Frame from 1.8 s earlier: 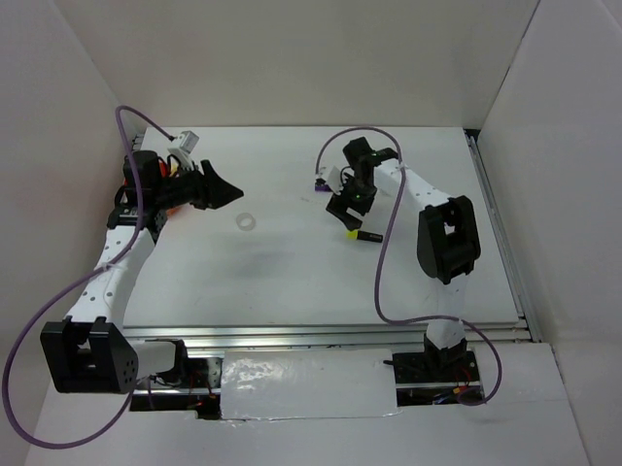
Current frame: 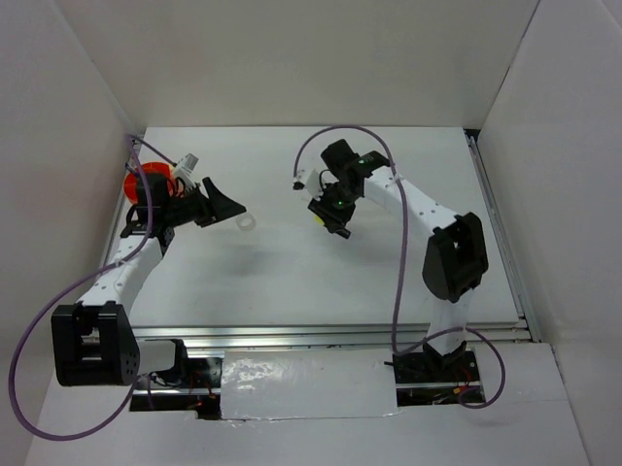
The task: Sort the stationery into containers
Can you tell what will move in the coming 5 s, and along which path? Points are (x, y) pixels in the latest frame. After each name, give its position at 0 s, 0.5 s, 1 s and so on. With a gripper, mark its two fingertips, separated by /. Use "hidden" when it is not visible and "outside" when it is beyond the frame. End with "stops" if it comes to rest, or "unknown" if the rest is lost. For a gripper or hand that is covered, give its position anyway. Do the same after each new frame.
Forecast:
yellow-capped black highlighter: (331, 227) (291, 240) (288, 240) (287, 239) (253, 223) (133, 198) (104, 177) (111, 167) (121, 165) (127, 174) (138, 183)
robot's left gripper: (235, 211)/(245, 207) (257, 215)/(266, 214) (270, 226)/(277, 225) (274, 226)/(276, 225) (238, 211)/(241, 211) (117, 189)/(122, 187) (87, 169)/(93, 167) (92, 155)/(97, 153) (102, 153)/(107, 152) (105, 163)/(114, 160) (111, 151)/(127, 148)
robot's right gripper: (331, 232)/(334, 224) (290, 246)/(293, 238) (288, 245)/(291, 236) (287, 244)/(291, 235) (282, 252)/(294, 222) (297, 249)/(310, 222) (297, 248)/(311, 221) (299, 248)/(313, 222) (299, 249)/(313, 223) (300, 248)/(314, 222) (310, 236)/(327, 214)

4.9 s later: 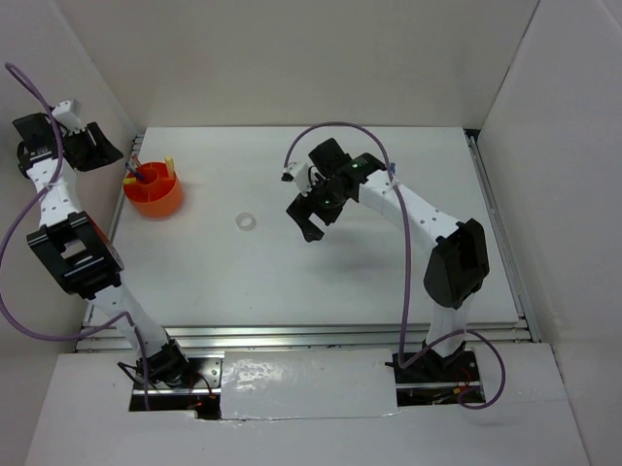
purple-capped black highlighter: hidden (331, 187) (331, 187) (331, 187) (331, 186) (333, 199) (321, 207) (313, 232) hidden hidden (305, 215)
robot's left gripper: (107, 157)/(123, 153) (266, 142)/(277, 157) (305, 174)/(316, 187) (318, 172)/(330, 184) (318, 189)/(327, 199) (319, 201)/(324, 206) (302, 205)/(307, 209) (292, 242)/(296, 244) (296, 254)/(298, 256) (294, 249)/(296, 256) (262, 206)/(265, 233)
robot's right gripper: (307, 239)/(324, 216) (342, 217)/(364, 205) (363, 214)/(387, 207) (366, 212)/(391, 206) (367, 212)/(391, 206) (365, 216)/(390, 207) (366, 232)/(387, 210) (346, 260)/(350, 222) (329, 275)/(323, 239) (320, 254)/(320, 250) (321, 238)/(322, 232)

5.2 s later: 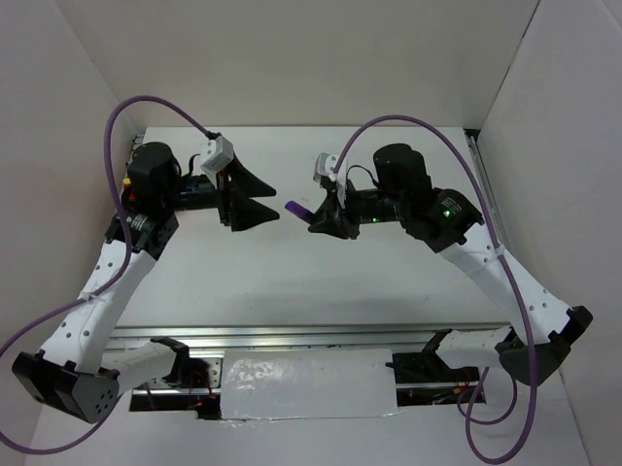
purple-capped black highlighter: (305, 215) (300, 221) (296, 224) (296, 222) (295, 219) (295, 216) (207, 170) (107, 123) (111, 143) (122, 150) (131, 161)
robot's left gripper: (276, 192)/(280, 213) (287, 186)/(290, 204) (288, 184)/(291, 207) (291, 188)/(289, 209) (291, 205)/(290, 220) (290, 210)/(290, 215) (207, 139)/(211, 140) (95, 116)/(102, 116) (102, 139)/(109, 138) (119, 149)/(125, 149) (126, 156)/(132, 156)
robot's right gripper: (308, 226)/(309, 221) (303, 235)/(304, 229) (300, 237)/(301, 231) (301, 234)/(302, 228) (299, 231)/(300, 226) (298, 239)/(302, 217) (318, 222)/(332, 189) (329, 226)/(344, 197) (329, 231)/(344, 204) (327, 233)/(341, 207) (325, 232)/(338, 207)

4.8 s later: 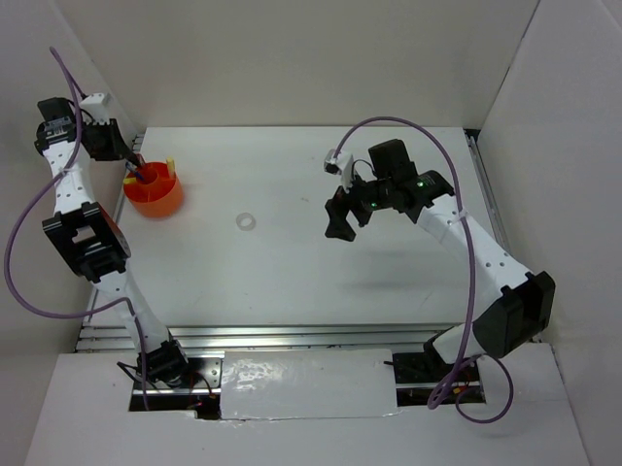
purple-capped black highlighter: (128, 155) (134, 170) stops
small clear bottle with blue cap: hidden hidden hidden (389, 179) (389, 179) (389, 179) (389, 179) (365, 197) (333, 223) (309, 245) (305, 240)
robot's left gripper: (125, 153)/(130, 153) (124, 158)/(135, 158) (115, 142)/(135, 142) (141, 121)/(163, 126) (157, 130)/(178, 135) (158, 130)/(179, 135) (161, 134)/(181, 139) (182, 149)/(196, 155) (258, 198)/(262, 211) (288, 218)/(288, 231) (288, 228)/(288, 252)
robot's right gripper: (326, 233)/(340, 208) (325, 232)/(338, 207) (333, 211)/(353, 191) (383, 171)/(413, 166) (379, 188)/(406, 186) (374, 180)/(395, 177) (378, 182)/(393, 180) (376, 189)/(385, 186) (335, 221)/(336, 207) (308, 255)/(307, 240) (304, 248)/(305, 235)

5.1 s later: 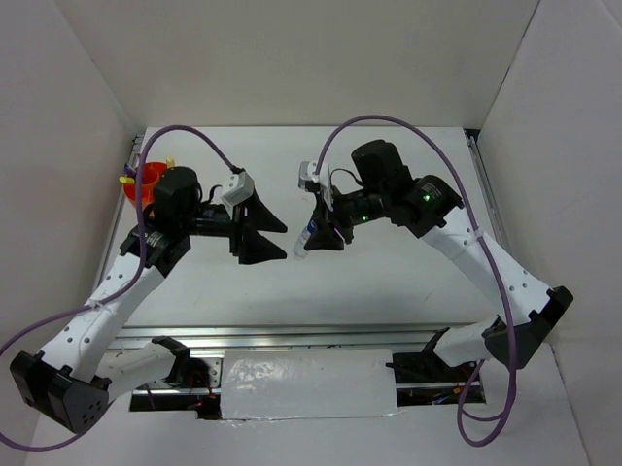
small clear bottle with blue cap: (305, 239) (300, 240) (296, 255) (293, 252) (291, 251) (291, 249) (291, 247) (291, 245) (270, 233) (197, 191) (143, 172)
robot's left gripper: (288, 230)/(288, 254) (286, 228)/(286, 239) (297, 227)/(297, 234) (299, 226)/(298, 235) (301, 226)/(301, 236) (301, 221)/(301, 234) (302, 223)/(302, 231) (302, 222)/(302, 228) (282, 212)/(283, 216) (196, 166)/(201, 169) (130, 149)/(136, 149)
robot's right gripper: (304, 246)/(304, 233) (300, 246)/(299, 232) (295, 266)/(293, 251) (292, 260)/(290, 246) (291, 258)/(290, 244) (290, 258)/(289, 244) (289, 256)/(289, 242) (289, 254)/(290, 241) (292, 251)/(294, 227) (301, 243)/(306, 219) (306, 238)/(312, 215)

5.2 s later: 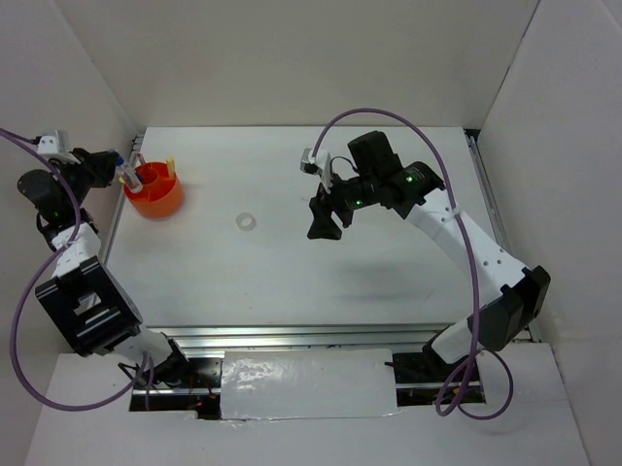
small clear bottle with blue cap: (128, 175) (130, 177) (132, 180) (134, 183) (141, 192) (149, 200) stops
clear tape roll: (246, 221) (246, 221) (246, 221) (246, 221) (246, 221) (246, 221) (246, 221) (246, 221) (246, 221) (247, 226) (275, 219)
robot's left gripper: (111, 151)/(116, 151) (103, 152)/(109, 152) (109, 159)/(114, 158) (114, 162)/(119, 161) (106, 160)/(125, 158) (166, 150)/(177, 156) (225, 199)/(232, 206) (240, 211)/(250, 216) (232, 216)/(242, 220) (240, 221)/(242, 222) (273, 201)/(275, 202)
robot's right gripper: (308, 235)/(314, 213) (306, 236)/(312, 216) (303, 236)/(309, 216) (302, 237)/(308, 217) (302, 236)/(308, 216) (313, 240)/(321, 221) (317, 240)/(328, 224) (320, 236)/(332, 223) (318, 235)/(331, 222) (302, 227)/(319, 220) (287, 218)/(301, 221)

